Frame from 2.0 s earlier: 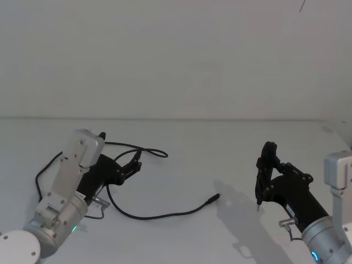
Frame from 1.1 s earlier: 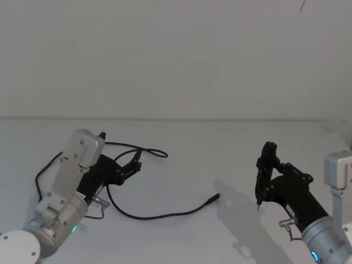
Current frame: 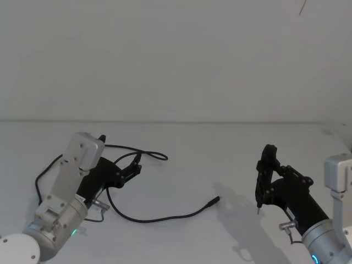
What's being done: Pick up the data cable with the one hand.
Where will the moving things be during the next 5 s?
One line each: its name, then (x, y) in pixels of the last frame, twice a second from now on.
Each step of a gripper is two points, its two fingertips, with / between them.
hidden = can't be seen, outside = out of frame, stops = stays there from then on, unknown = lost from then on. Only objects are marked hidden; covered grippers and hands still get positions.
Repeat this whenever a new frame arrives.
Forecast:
robot's left gripper: (106, 134)/(140, 153) (91, 138)/(125, 158) (77, 152)/(108, 177) (81, 163)/(107, 192) (103, 166)/(124, 197) (121, 173)/(139, 205) (133, 180)/(149, 212) (148, 189)/(162, 222) (157, 195)/(172, 226) (167, 197)/(180, 220) (172, 207)/(178, 217)

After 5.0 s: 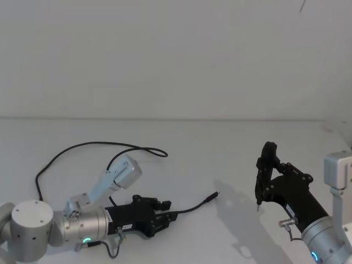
black data cable: (117, 176) (115, 180) (109, 178) (102, 177) (99, 177) (104, 182) (107, 186) stops
black voltage tester pen: (264, 173) (264, 175) (264, 175) (264, 175) (263, 174) (261, 169) (255, 162) (241, 151) (227, 147) (226, 151) (229, 153)
robot's left gripper: (172, 207)/(178, 217) (173, 219)/(175, 224) (164, 205)/(166, 208) (145, 191)/(147, 193) (143, 203)/(144, 205) (152, 218)/(153, 221) (154, 223)/(155, 226) stops
robot's right gripper: (261, 161)/(272, 158) (261, 161)/(272, 158) (261, 161)/(272, 158) (261, 161)/(272, 158) (261, 161)/(272, 158) (261, 158)/(272, 155) (254, 145)/(264, 144) (242, 133)/(250, 133) (230, 128)/(237, 129) (228, 132)/(235, 134) (231, 136)/(239, 137)

